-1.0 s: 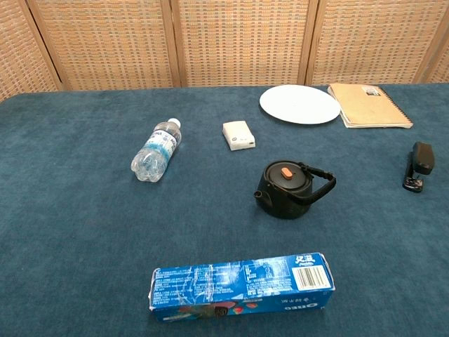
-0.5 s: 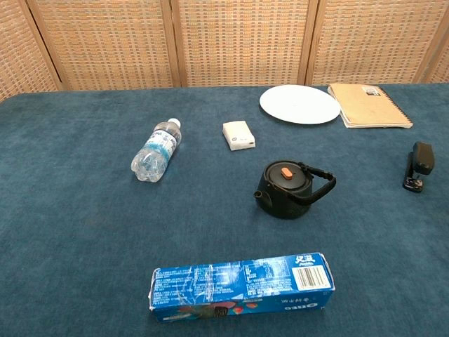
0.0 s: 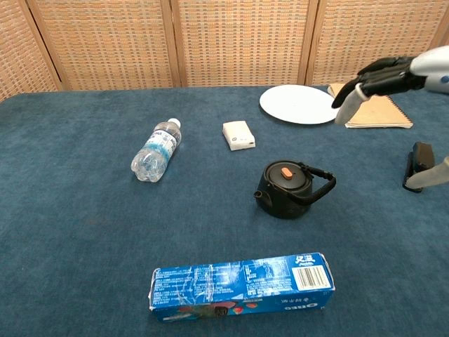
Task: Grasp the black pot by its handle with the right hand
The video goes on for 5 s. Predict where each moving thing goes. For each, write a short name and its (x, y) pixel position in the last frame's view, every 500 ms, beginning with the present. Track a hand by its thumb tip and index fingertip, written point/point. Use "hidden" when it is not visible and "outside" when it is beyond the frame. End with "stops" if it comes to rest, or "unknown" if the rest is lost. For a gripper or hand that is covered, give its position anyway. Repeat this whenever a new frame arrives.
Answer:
black teapot: (288, 190) (288, 190) (288, 190) (288, 190) (288, 190) (288, 190) (288, 190) (288, 191) (288, 193) (292, 202) (291, 205)
right robot hand: (408, 184)/(340, 122) (358, 202)/(304, 157) (343, 208)/(304, 173) (335, 213)/(302, 183) (334, 220)/(304, 191) (334, 225)/(307, 195) (335, 232)/(312, 206) (333, 236)/(329, 207) (321, 235)/(334, 195) (302, 224)/(327, 179) (287, 213)/(319, 168)

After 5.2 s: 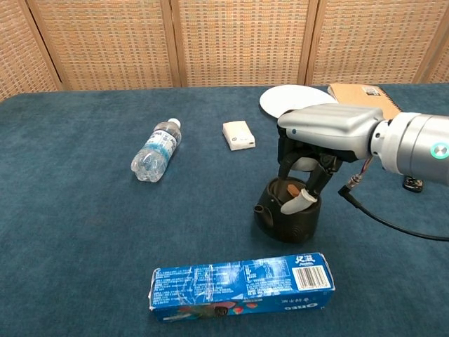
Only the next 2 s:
black teapot: (288, 204) (308, 191) (316, 187) (314, 180) (330, 178)
right robot hand: (283, 210)/(316, 165) (277, 194)/(323, 153) (277, 185)/(326, 147) (287, 131)/(323, 138) (286, 131)/(326, 137)

